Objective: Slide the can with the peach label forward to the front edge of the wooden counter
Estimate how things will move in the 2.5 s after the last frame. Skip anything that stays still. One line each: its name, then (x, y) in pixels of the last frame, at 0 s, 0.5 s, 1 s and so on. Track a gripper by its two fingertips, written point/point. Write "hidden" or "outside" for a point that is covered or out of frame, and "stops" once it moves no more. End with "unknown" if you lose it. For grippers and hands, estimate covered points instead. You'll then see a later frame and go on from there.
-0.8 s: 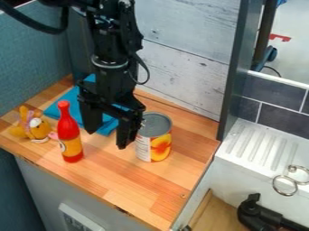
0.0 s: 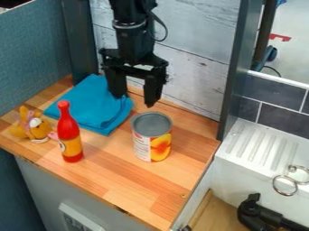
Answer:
can with peach label: (152, 137) (152, 137) (152, 137) (144, 143) (131, 154) (122, 163)
black robot gripper: (118, 98)/(149, 107) (148, 103)/(177, 111) (157, 118)/(186, 128) (141, 134)/(170, 146) (127, 144)/(156, 157) (119, 148)/(147, 162)

